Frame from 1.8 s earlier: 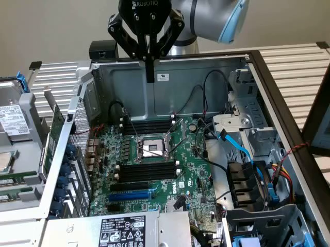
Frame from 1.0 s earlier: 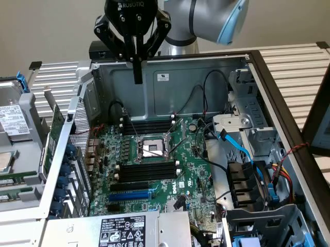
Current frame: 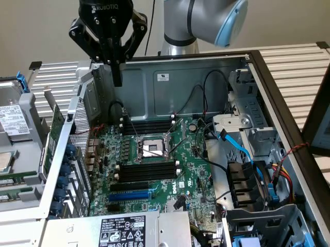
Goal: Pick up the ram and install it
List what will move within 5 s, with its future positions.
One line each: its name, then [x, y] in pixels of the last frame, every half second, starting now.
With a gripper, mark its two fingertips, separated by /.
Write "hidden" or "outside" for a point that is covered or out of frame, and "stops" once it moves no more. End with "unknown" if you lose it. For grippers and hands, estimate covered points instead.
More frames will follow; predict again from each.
black Robotiq two-finger gripper: [116, 86]/[120, 86] [110, 87]/[114, 87] [102, 88]/[106, 88] [91, 89]/[95, 89] [77, 91]/[81, 91] [63, 93]/[68, 93] [51, 94]/[55, 94] [38, 97]/[43, 97] [27, 99]/[31, 99] [15, 101]/[19, 101] [4, 102]/[8, 102]

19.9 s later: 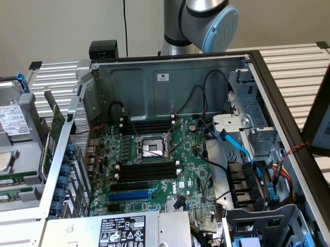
black Robotiq two-finger gripper: outside outside outside outside outside outside outside [0, 165]/[1, 152] [0, 168]/[2, 155] [0, 172]/[3, 159] [0, 176]/[4, 162]

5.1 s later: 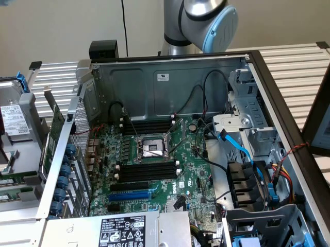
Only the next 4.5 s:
black Robotiq two-finger gripper: [0, 177]/[5, 163] [1, 181]/[6, 167] [3, 185]/[8, 170] [4, 189]/[9, 174] [6, 191]/[11, 177] [7, 194]/[12, 179] [9, 196]/[13, 182] [10, 198]/[13, 184] [11, 198]/[13, 188] [11, 196]/[12, 192]

